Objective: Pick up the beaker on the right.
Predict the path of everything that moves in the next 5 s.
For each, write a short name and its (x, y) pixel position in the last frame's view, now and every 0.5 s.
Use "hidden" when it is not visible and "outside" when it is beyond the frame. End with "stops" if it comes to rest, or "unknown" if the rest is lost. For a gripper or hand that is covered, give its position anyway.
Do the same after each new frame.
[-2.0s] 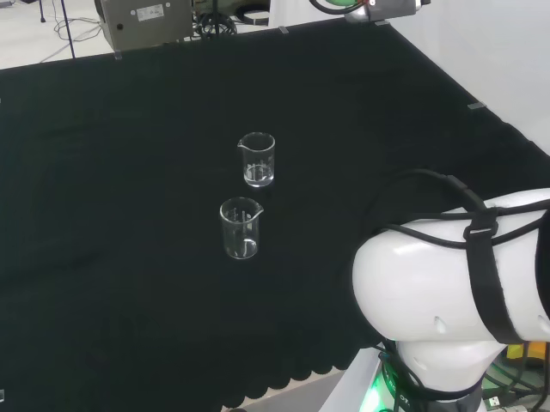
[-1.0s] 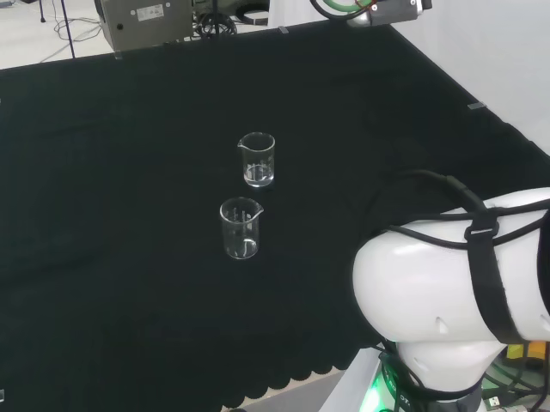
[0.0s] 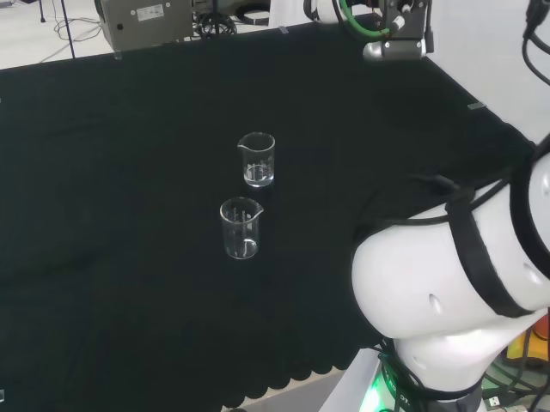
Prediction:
robot's hand: outside (309, 27) (297, 63) (299, 86) (297, 94) (288, 116) (285, 124) (278, 128) (278, 136) (270, 141) (262, 144)

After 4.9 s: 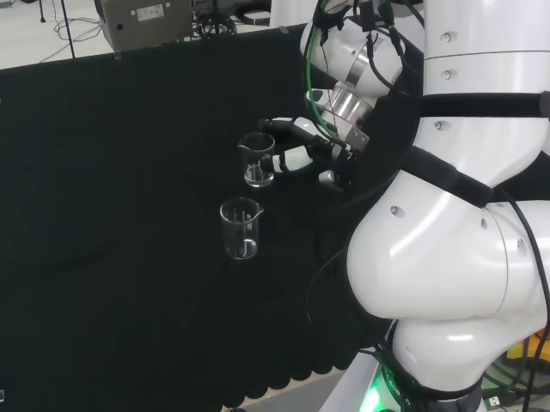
robot's hand: (262, 142) (259, 143) (259, 146) (257, 149) (249, 151) (255, 150) (248, 151) (245, 152) (243, 150) (241, 155) (239, 156)

